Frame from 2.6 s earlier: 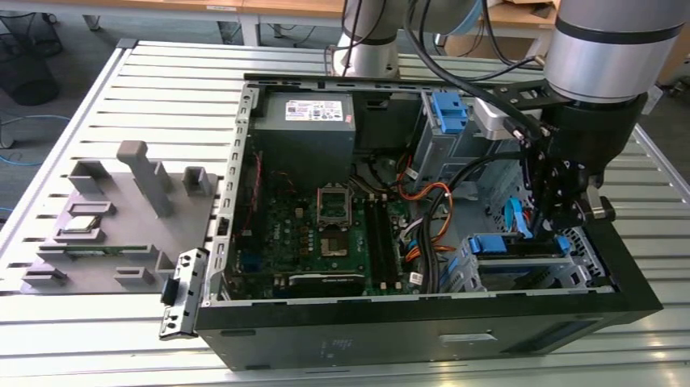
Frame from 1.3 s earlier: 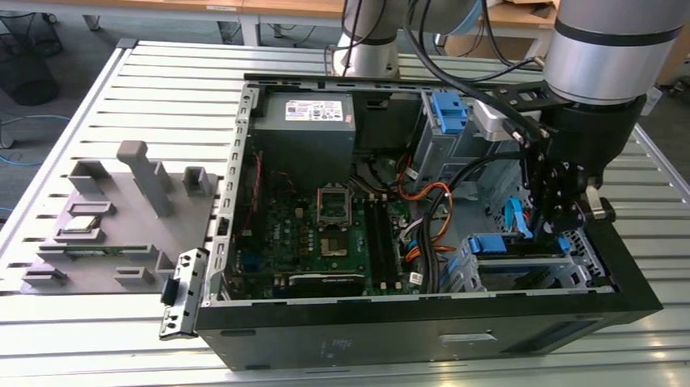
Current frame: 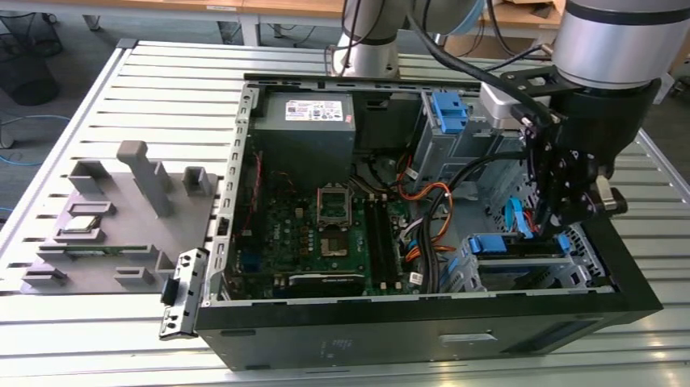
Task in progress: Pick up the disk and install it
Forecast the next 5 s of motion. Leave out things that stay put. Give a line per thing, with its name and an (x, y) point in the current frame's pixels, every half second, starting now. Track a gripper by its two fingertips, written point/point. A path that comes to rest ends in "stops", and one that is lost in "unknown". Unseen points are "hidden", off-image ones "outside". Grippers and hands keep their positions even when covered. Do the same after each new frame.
gripper: (547, 222)/(554, 231) (551, 218)/(557, 228) (551, 217)/(558, 227) (542, 219)/(548, 228) (535, 219)/(541, 229) (535, 219)/(541, 228) (538, 214)/(544, 224) (536, 207)/(542, 217) stops

